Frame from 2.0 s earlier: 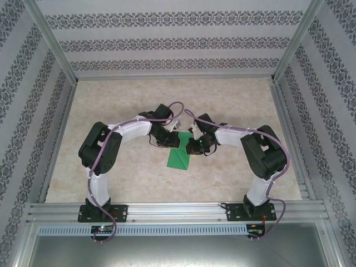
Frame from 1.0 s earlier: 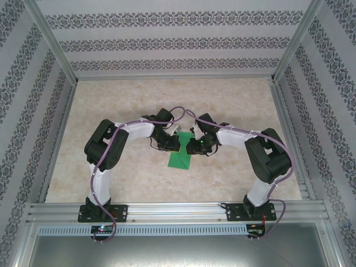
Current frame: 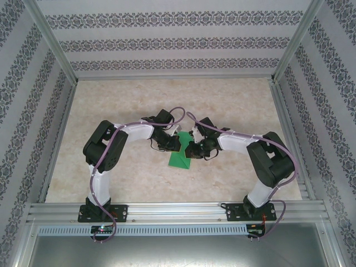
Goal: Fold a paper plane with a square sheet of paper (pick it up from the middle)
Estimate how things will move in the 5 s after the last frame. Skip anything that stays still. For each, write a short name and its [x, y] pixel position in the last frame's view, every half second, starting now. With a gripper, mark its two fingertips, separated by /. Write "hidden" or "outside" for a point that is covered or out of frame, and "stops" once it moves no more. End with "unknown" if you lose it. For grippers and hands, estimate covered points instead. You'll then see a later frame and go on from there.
robot's left gripper: [178, 151]/[179, 151] [177, 150]/[178, 150] [177, 150]/[178, 150] [177, 150]/[178, 150] [177, 150]/[178, 150] [177, 150]/[178, 150] [177, 150]/[178, 150] [177, 150]/[178, 150] [177, 149]/[178, 149] [177, 146]/[179, 146] [173, 140]/[178, 140]
robot's right gripper: [186, 156]/[188, 157] [185, 156]/[186, 157] [177, 159]/[178, 159] [180, 163]/[181, 163] [183, 166]/[184, 167] [181, 158]/[182, 159] [179, 158]/[180, 158] [184, 163]/[185, 163] [190, 170]/[191, 170] [188, 150]/[191, 151] [184, 147]/[188, 149]

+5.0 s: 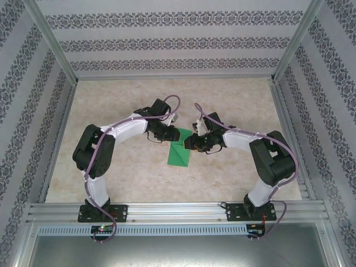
green paper: [180, 147] [180, 147] [179, 142] [176, 138] [184, 130] [182, 131] [179, 136] [184, 132] [184, 129] [185, 126] [187, 125]
robot's left gripper: [174, 140]/[178, 140] [162, 143]/[173, 142] [164, 142]/[173, 138] [171, 133]/[177, 127] [179, 131]/[183, 125] [180, 132]/[184, 127] [180, 136]/[183, 134] [181, 137]/[182, 136] [182, 133]/[182, 133] [183, 130]/[184, 129] [183, 130]/[184, 129]
robot's right gripper: [184, 147]/[188, 149] [180, 151]/[182, 151] [180, 143]/[180, 143] [180, 134]/[180, 134] [183, 133]/[184, 134] [185, 134]/[185, 134] [185, 134]/[185, 134] [186, 133]/[187, 135] [192, 135]/[196, 139] [185, 134]/[188, 139] [184, 133]/[186, 136]

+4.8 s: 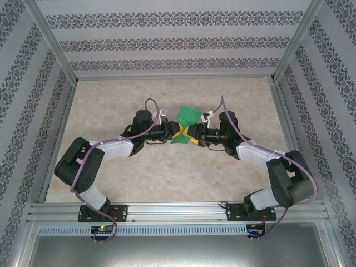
green paper: [186, 125] [189, 126] [192, 129] [195, 136] [198, 144] [191, 145] [183, 146] stops
robot's left gripper: [183, 130]/[184, 129] [183, 130]/[184, 129] [178, 135]/[183, 129] [165, 133]/[172, 127] [155, 148]/[165, 143] [150, 154]/[160, 148] [156, 152]/[164, 147] [173, 145]/[178, 143] [175, 147]/[179, 146] stops
robot's right gripper: [184, 133]/[186, 137] [186, 133]/[187, 135] [195, 139]/[195, 139] [215, 145]/[215, 145] [197, 154]/[200, 152] [176, 162]/[183, 159] [183, 149]/[190, 149] [197, 154]/[204, 155] [192, 156]/[199, 158] [190, 154]/[194, 155] [190, 152]/[193, 153]

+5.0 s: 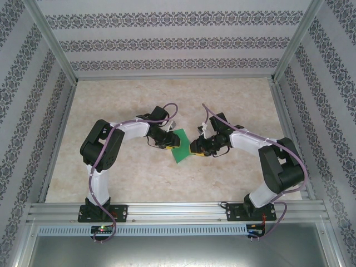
robot's right gripper: [190, 152]/[193, 153] [191, 153]/[194, 154] [190, 151]/[192, 152] [191, 154]/[192, 154] [191, 159]/[191, 159] [184, 155]/[185, 155] [181, 154]/[182, 154] [180, 153]/[181, 154] [179, 154]/[179, 154] stops

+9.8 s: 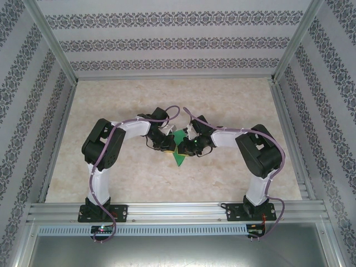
robot's right gripper: [178, 153]/[179, 154] [177, 154]/[178, 154] [177, 161]/[178, 161] [178, 165]/[179, 165] [178, 165]/[178, 165] [180, 167]/[180, 167] [182, 165]/[182, 165] [183, 159]/[184, 159] [188, 157]/[188, 158] [185, 148]/[186, 149] [191, 148]/[191, 148]

